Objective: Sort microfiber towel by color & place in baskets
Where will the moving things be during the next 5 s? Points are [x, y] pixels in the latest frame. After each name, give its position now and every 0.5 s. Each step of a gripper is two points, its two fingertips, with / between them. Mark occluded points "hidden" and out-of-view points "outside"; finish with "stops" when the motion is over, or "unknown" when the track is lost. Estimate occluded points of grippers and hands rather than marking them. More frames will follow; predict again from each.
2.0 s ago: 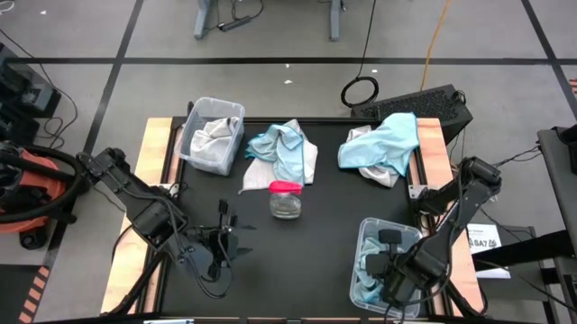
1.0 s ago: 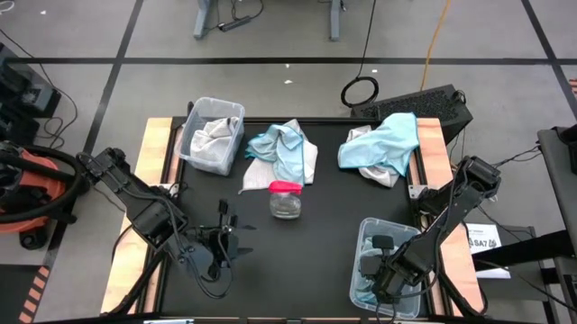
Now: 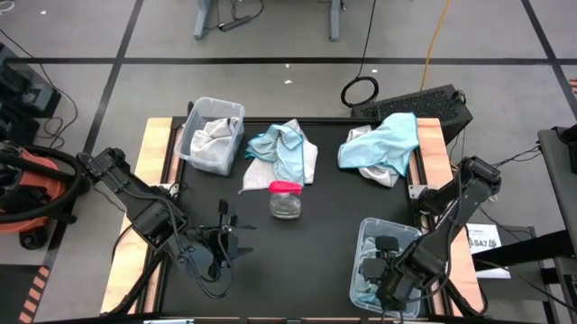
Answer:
robot's left gripper: [256, 228]/[253, 249] [256, 228]/[253, 249] [256, 228]/[253, 249] [256, 228]/[253, 249] [256, 228]/[253, 248] [256, 225]/[253, 245] [260, 189]/[261, 208] [267, 137]/[272, 155] [264, 109]/[271, 119] [269, 103]/[275, 112] [272, 115]/[279, 125]
robot's right gripper: [378, 285]/[377, 270] [379, 278]/[378, 265] [371, 277]/[371, 276] [370, 278]/[370, 277] [372, 283]/[372, 276] [376, 282]/[375, 270] [373, 279]/[372, 267] [368, 277]/[367, 265] [362, 278]/[362, 266] [363, 280]/[363, 268] [370, 286]/[368, 274]

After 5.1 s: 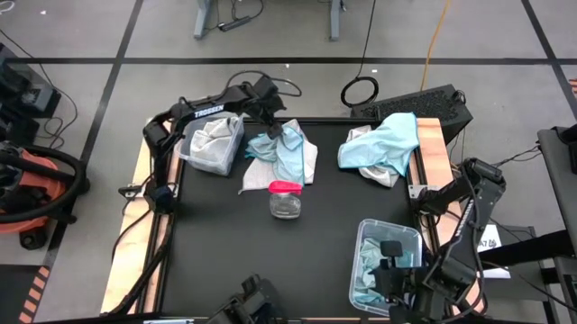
light blue microfiber towel: [281, 151] [281, 151] [281, 152] [281, 151] [282, 150] [283, 147] [292, 139] [306, 137] [313, 150] [319, 164] [319, 171]
robot's left gripper: [274, 119]/[280, 129] [276, 125]/[281, 135] [275, 130]/[277, 141] [280, 132]/[282, 142] [278, 135]/[278, 136] [284, 121]/[284, 121] [292, 105]/[292, 105] [306, 106]/[306, 106] [315, 118]/[315, 118] [320, 120]/[320, 120] [323, 136]/[323, 136]
robot's right gripper: [371, 287]/[369, 275] [370, 283]/[368, 270] [370, 284]/[368, 272] [369, 284]/[368, 272] [369, 285]/[367, 273] [364, 280]/[364, 268] [349, 259]/[351, 246] [332, 216]/[343, 198] [326, 186]/[341, 171] [315, 191]/[329, 175] [319, 182]/[335, 166]

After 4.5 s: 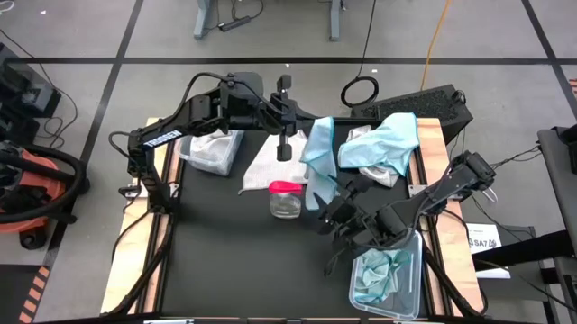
light blue microfiber towel: [319, 164] [319, 171] [319, 179] [320, 188] [330, 208] [358, 244] [382, 279] [388, 290] [382, 293] stops
robot's left gripper: [320, 120]/[320, 120] [323, 136]/[323, 136] [325, 166]/[325, 166] [320, 193]/[319, 193] [297, 216]/[296, 216] [301, 217]/[287, 240] [300, 216]/[287, 241] [298, 217]/[285, 241] [298, 217]/[285, 241] [297, 220]/[284, 244] [296, 222]/[284, 247]
robot's right gripper: [315, 191]/[329, 175] [319, 182]/[335, 166] [316, 176]/[332, 160] [321, 173]/[324, 169] [333, 180]/[334, 179] [349, 224]/[349, 224] [374, 274]/[374, 274] [375, 284]/[375, 284] [372, 292]/[372, 292] [366, 287]/[366, 287] [368, 284]/[368, 284]

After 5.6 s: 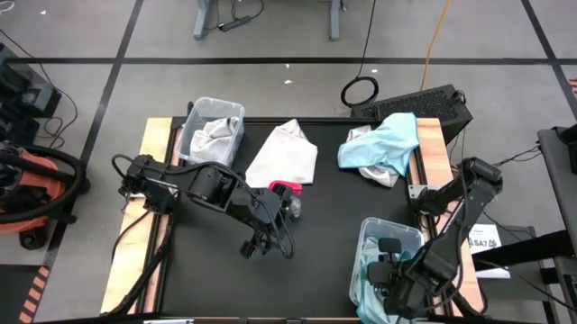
light blue microfiber towel: [380, 293] [382, 295] [381, 295] [380, 294] [380, 293] [381, 293] [382, 283] [382, 276] stops
robot's left gripper: [296, 222]/[284, 246] [296, 222]/[284, 246] [296, 222]/[284, 247] [296, 222]/[284, 247] [296, 222]/[284, 247] [297, 222]/[285, 247] [297, 223]/[285, 247] [295, 223]/[283, 248] [294, 223]/[282, 247] [292, 220]/[280, 244] [285, 199]/[275, 223]
robot's right gripper: [376, 284]/[375, 271] [381, 292]/[379, 276] [379, 311]/[378, 296] [379, 313]/[379, 298] [373, 310]/[374, 295] [374, 304]/[374, 303] [387, 272]/[387, 272] [376, 260]/[376, 260] [377, 268]/[377, 268] [376, 276]/[377, 270] [381, 282]/[381, 268]

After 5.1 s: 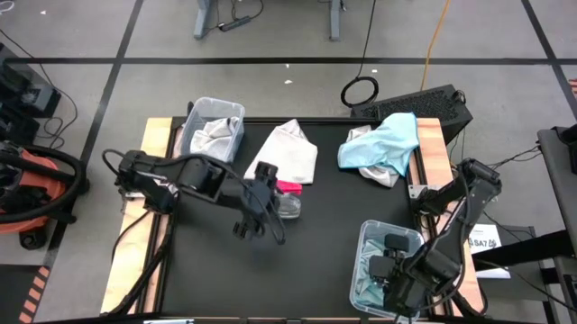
white microfiber towel: [283, 159] [283, 159] [283, 159] [283, 159] [283, 159] [283, 159] [284, 158] [286, 160] [286, 160] [280, 159] [271, 148]
robot's left gripper: [283, 193]/[273, 218] [276, 154]/[272, 179] [280, 129]/[281, 150] [280, 122]/[288, 137] [276, 137]/[281, 153] [281, 152]/[285, 168] [285, 159]/[288, 174] [286, 168]/[286, 169] [284, 159]/[284, 159] [278, 143]/[278, 143] [264, 126]/[264, 126]
robot's right gripper: [381, 283]/[382, 267] [375, 279]/[375, 263] [372, 279]/[372, 262] [371, 280]/[371, 263] stops

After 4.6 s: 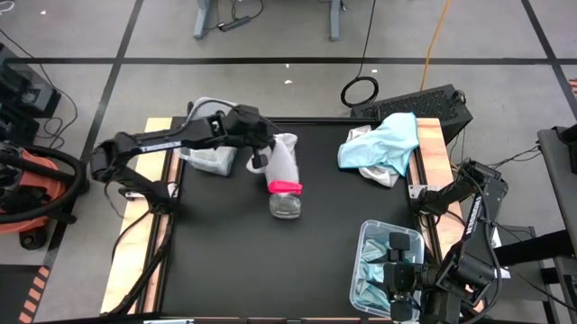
white microfiber towel: [279, 159] [269, 145] [230, 129] [192, 113] [204, 126] [215, 139] stops
robot's left gripper: [276, 139]/[276, 139] [259, 122]/[259, 122] [208, 89]/[208, 90] [175, 81]/[176, 82] [199, 101]/[199, 101] [210, 115]/[210, 116] [216, 134]/[216, 135] [221, 143]/[221, 144] [216, 133]/[220, 138] [205, 121]/[211, 129] [207, 126]/[211, 136]

